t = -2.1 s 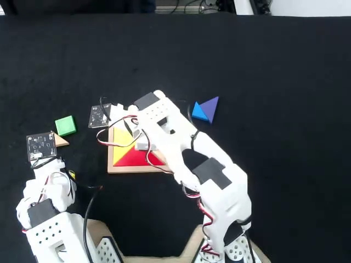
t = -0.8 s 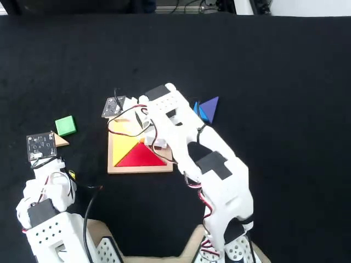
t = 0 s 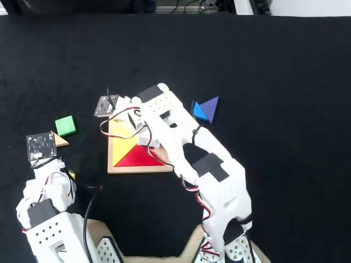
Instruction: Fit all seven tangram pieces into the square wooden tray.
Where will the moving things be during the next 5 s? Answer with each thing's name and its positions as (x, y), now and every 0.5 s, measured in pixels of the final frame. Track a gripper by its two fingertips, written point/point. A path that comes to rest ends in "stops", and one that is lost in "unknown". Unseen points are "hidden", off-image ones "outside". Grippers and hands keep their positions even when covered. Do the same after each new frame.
orange parallelogram: (155, 138) (157, 137) (157, 137) (156, 138) (153, 141) (151, 142) (153, 145) (159, 149) (164, 153) stops
right gripper: (153, 144)/(156, 136) (159, 134)/(162, 128) (164, 134)/(167, 128) (169, 135)/(172, 130) (156, 140)/(159, 134) (146, 133)/(150, 128) (147, 138)/(151, 133) (152, 144)/(155, 139) (159, 139)/(162, 134) (165, 133)/(168, 128) (170, 136)/(173, 131)

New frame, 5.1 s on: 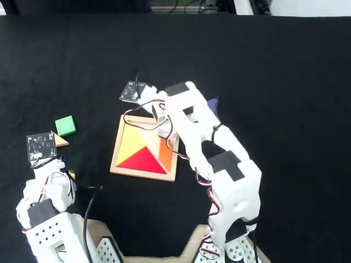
right gripper: (171, 137)/(174, 132) (170, 142)/(173, 137) (169, 138)/(173, 133) (158, 147)/(162, 142) (157, 147)/(161, 142) (162, 147)/(166, 142) (170, 134)/(175, 131) (175, 130)/(180, 127) (176, 136)/(182, 133) (177, 132)/(183, 130) (194, 122)/(200, 119)

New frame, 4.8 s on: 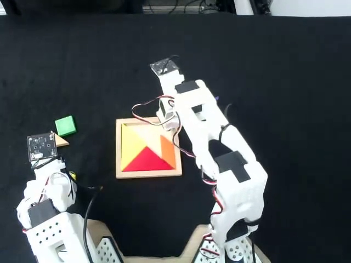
purple triangle: (210, 108) (210, 108) (210, 108) (209, 109) (206, 113) (205, 113) (205, 113) (205, 113) (208, 115) (203, 113) (203, 113)
small blue triangle: hidden (199, 112) (199, 112) (198, 113) (193, 117) stops
right gripper: (177, 130)/(183, 127) (220, 111)/(227, 108) (219, 106)/(231, 101) (214, 108)/(228, 104) (217, 113)/(231, 108) (220, 113)/(234, 108) (211, 112)/(225, 107) (208, 113)/(222, 108) (215, 116)/(229, 111) (217, 113)/(231, 108) (203, 109)/(217, 103)

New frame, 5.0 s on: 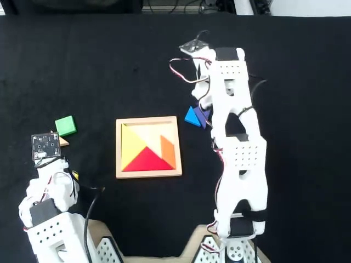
purple triangle: (203, 113) (203, 113) (203, 113) (203, 113) (207, 115) (214, 115) (219, 105) (182, 135) (168, 140) (164, 142) (163, 141)
small blue triangle: (192, 117) (192, 117) (192, 117) (192, 117) (187, 120) (185, 122) (185, 122) hidden (185, 122) stops
right gripper: (203, 109)/(217, 103) (194, 111)/(208, 105) (192, 113)/(207, 106) (192, 113)/(207, 107) (200, 116)/(210, 110) (208, 115)/(217, 110) (213, 104)/(222, 99) (173, 134)/(181, 128) (161, 140)/(168, 134) (157, 143)/(164, 136) (155, 142)/(164, 134)

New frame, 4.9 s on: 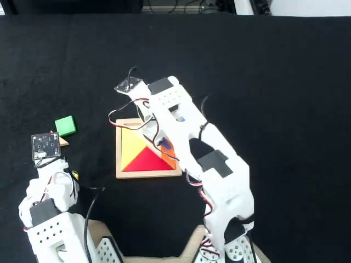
purple triangle: (163, 141) (160, 139) (151, 137) stops
right gripper: (156, 142)/(164, 135) (155, 139)/(167, 131) (160, 135)/(172, 127) (151, 135)/(160, 129) (147, 138)/(154, 132) (144, 139)/(150, 134) (142, 135)/(149, 131) (140, 130)/(146, 126) (142, 138)/(148, 134) (137, 141)/(143, 137) (137, 141)/(143, 137)

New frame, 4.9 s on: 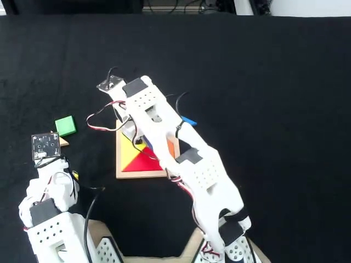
purple triangle: (151, 138) (151, 138) (152, 138) (151, 138) (151, 138) (152, 138) (152, 139) (151, 138) (152, 131) (158, 130) (163, 129)
right gripper: (137, 141)/(143, 137) (138, 140)/(144, 135) (139, 139)/(145, 134) (135, 142)/(141, 138) (137, 136)/(143, 132) (138, 138)/(144, 134) (140, 140)/(146, 135) (143, 136)/(149, 132) (140, 128)/(146, 124) (148, 126)/(154, 122) (154, 124)/(160, 120)

